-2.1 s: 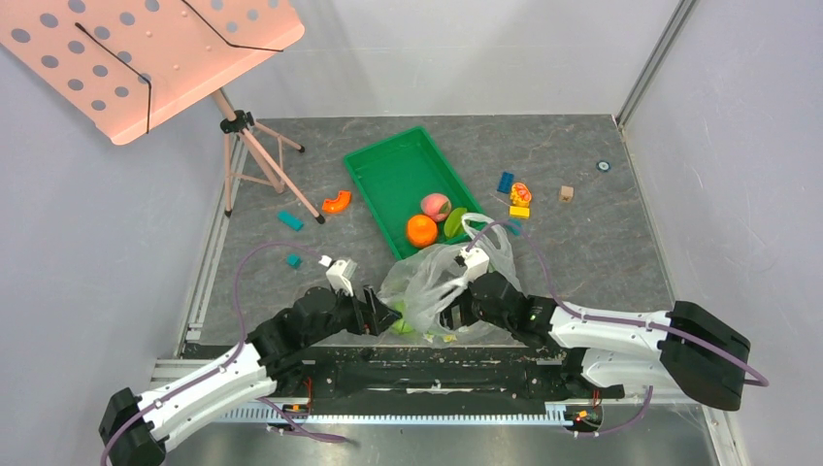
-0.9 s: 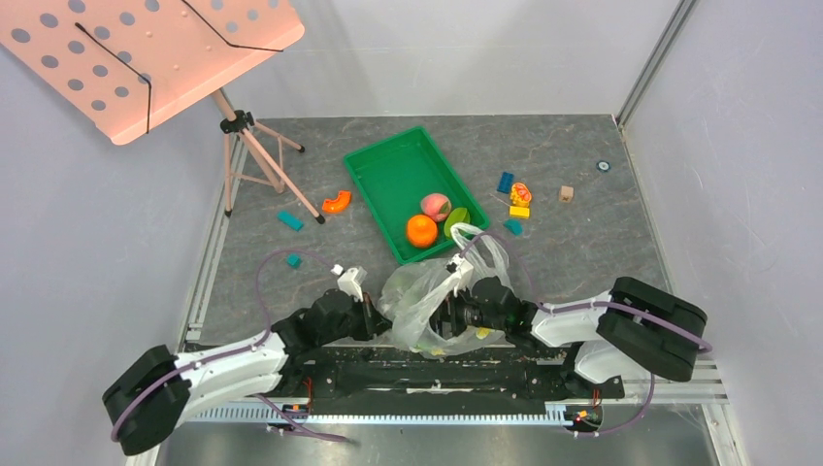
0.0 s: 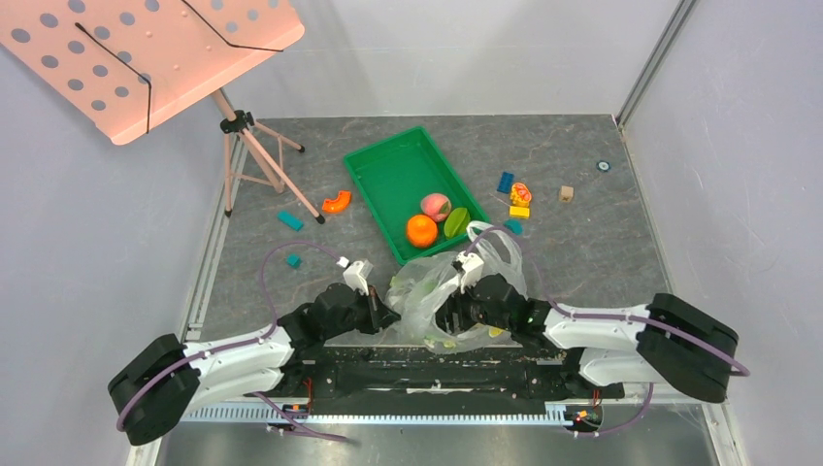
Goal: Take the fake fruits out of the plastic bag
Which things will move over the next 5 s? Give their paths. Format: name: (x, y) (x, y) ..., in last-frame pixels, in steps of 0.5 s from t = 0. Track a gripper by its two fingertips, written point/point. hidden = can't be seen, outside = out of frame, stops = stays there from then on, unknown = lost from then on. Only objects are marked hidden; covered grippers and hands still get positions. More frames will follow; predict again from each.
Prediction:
small green toy watermelon: (413, 296) (416, 294) (419, 292) (427, 293) (436, 295) (449, 290) (466, 276) (460, 244) (436, 202) (406, 183) (405, 189)
robot's right gripper: (428, 318)/(446, 306) (445, 307)/(465, 296) (435, 303)/(464, 288) (418, 299)/(447, 285) (418, 299)/(445, 286) (424, 286)/(451, 271) (448, 285)/(477, 269) (442, 250)/(475, 232) (424, 194)/(457, 178) (395, 186)/(423, 171) (395, 187)/(420, 174)

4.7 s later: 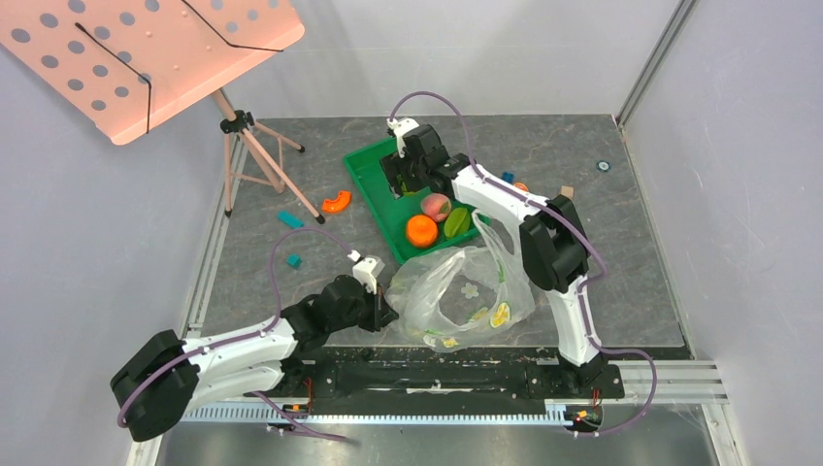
translucent plastic bag: (462, 291) (462, 291) (462, 292) (477, 260) (507, 209) (531, 218) (568, 215) (572, 229) (563, 245) stops
robot's left gripper: (397, 314)/(397, 314) (397, 314)/(397, 314) (396, 313)/(396, 313) (405, 271)/(405, 271) (469, 190)/(469, 190) (507, 193)/(507, 193) (549, 181)/(549, 181) (493, 249)/(507, 265) (436, 244)/(465, 270) (359, 274)/(391, 285) (338, 278)/(372, 283)
robot's right gripper: (395, 186)/(422, 172) (392, 192)/(418, 178) (395, 185)/(423, 170) (463, 157)/(505, 144) (574, 193)/(620, 197) (609, 212)/(652, 221) (641, 217)/(682, 229) (615, 216)/(656, 225) (567, 218)/(609, 221) (520, 246)/(559, 240) (516, 253)/(553, 246)

